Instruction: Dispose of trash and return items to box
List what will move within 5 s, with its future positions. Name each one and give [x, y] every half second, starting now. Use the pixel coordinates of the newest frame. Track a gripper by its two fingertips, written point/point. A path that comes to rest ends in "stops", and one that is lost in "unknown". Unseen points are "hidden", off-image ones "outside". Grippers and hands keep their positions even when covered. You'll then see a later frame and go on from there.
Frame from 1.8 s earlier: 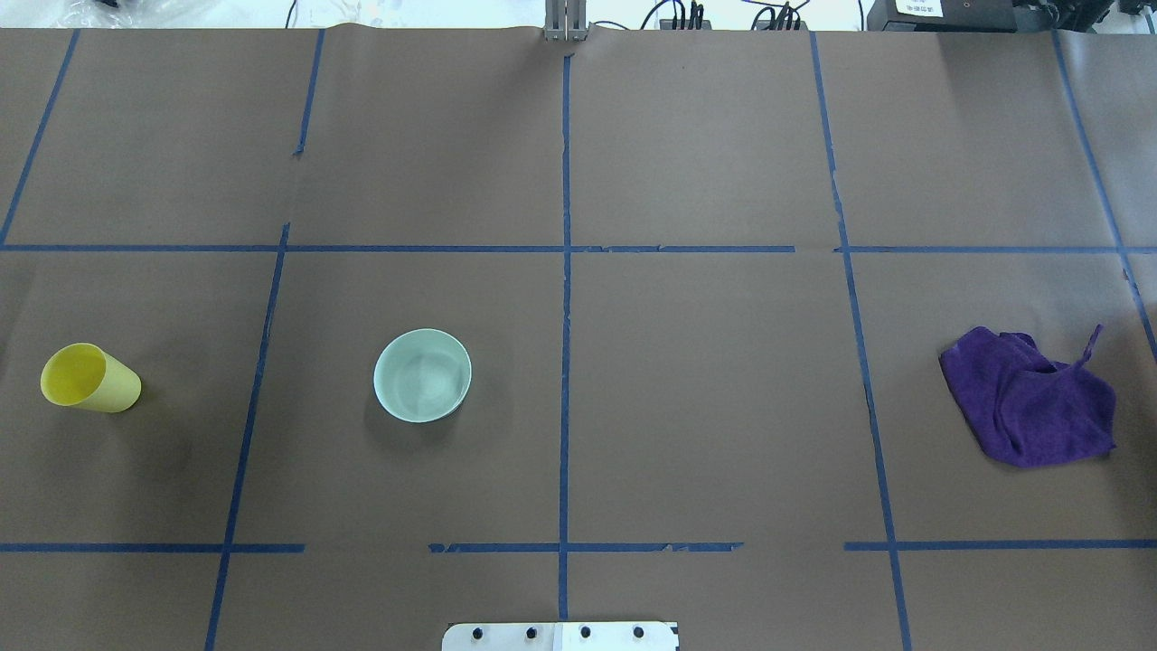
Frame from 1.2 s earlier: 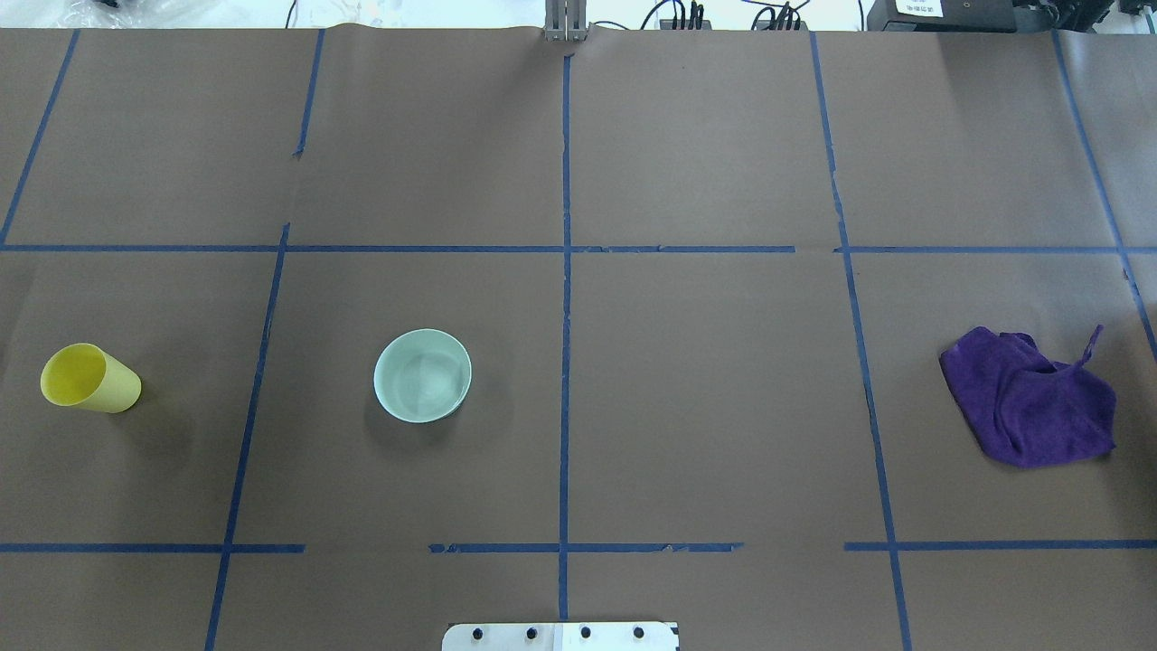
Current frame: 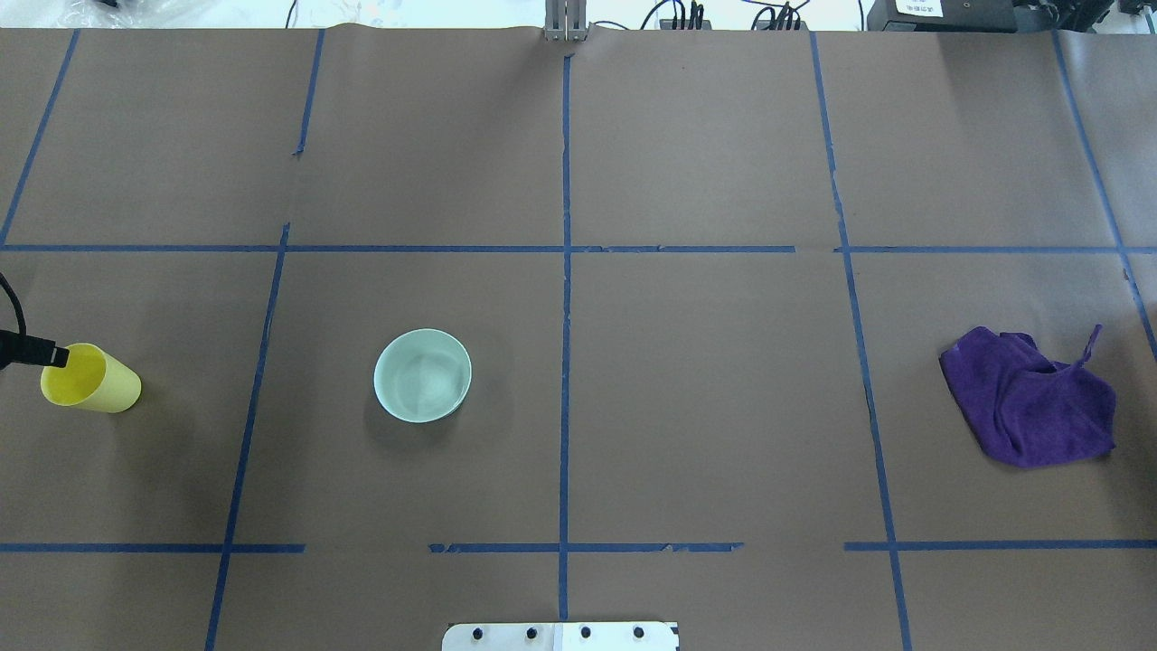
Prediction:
yellow cup: [90, 378] [90, 378] [95, 377] [99, 376] [49, 297] [14, 237] hidden hidden hidden hidden hidden
purple cloth: [1029, 400] [1029, 400] [1029, 400] [1029, 400] [1029, 400] [1029, 400] [1029, 400] [1029, 400] [1036, 399] [1034, 373] [1072, 337]
robot's left gripper: outside/[63, 358] [23, 367]/[82, 375] [52, 372]/[83, 376] [77, 374]/[80, 374] [30, 326]/[33, 326] outside outside outside outside outside outside
robot's right gripper: outside outside outside outside outside [1074, 306]/[1140, 311] [998, 349]/[1063, 349] [988, 378]/[1050, 377] [1006, 384]/[1029, 383] [1032, 362]/[1040, 362] [1078, 327]/[1088, 328]

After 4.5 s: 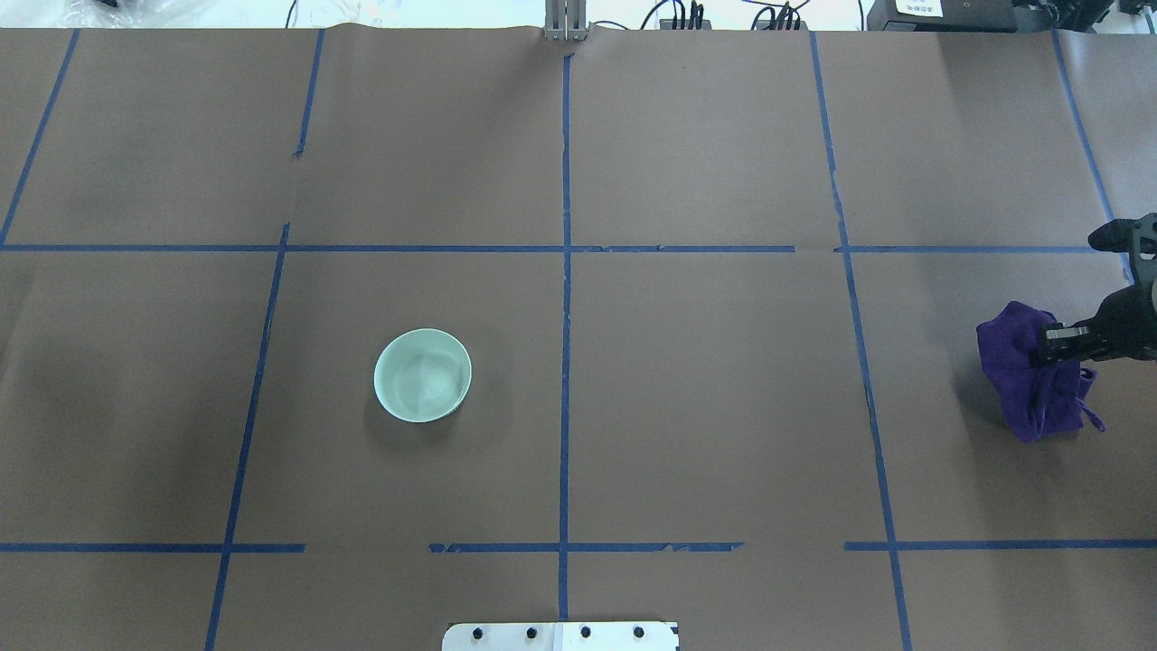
purple cloth: [1034, 371] [1075, 334] hidden hidden hidden hidden hidden hidden hidden hidden hidden
robot's left gripper: outside outside outside outside outside outside outside outside outside outside/[67, 212] [158, 280]/[223, 276]
robot's right gripper: [1034, 359]/[1043, 359] [1082, 325]/[1092, 327] [1137, 285]/[1146, 286] outside outside outside outside outside outside outside outside

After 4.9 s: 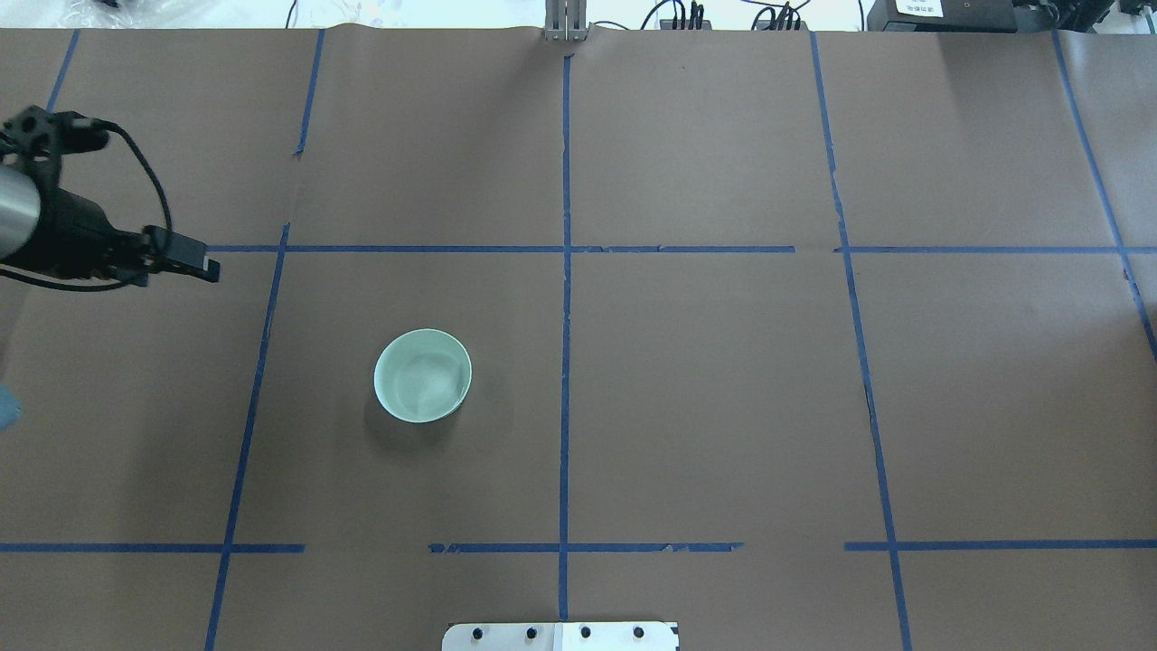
pale green bowl: [423, 376] [423, 376] [423, 376] [424, 377] [430, 381] [336, 302] [186, 257] [24, 221] hidden hidden hidden
robot's left gripper: [142, 271]/[207, 269] [288, 345]/[353, 335] [342, 386]/[403, 376] [375, 401]/[411, 395] [394, 394]/[395, 393] [307, 322]/[309, 321] [157, 267]/[159, 266] outside outside outside outside

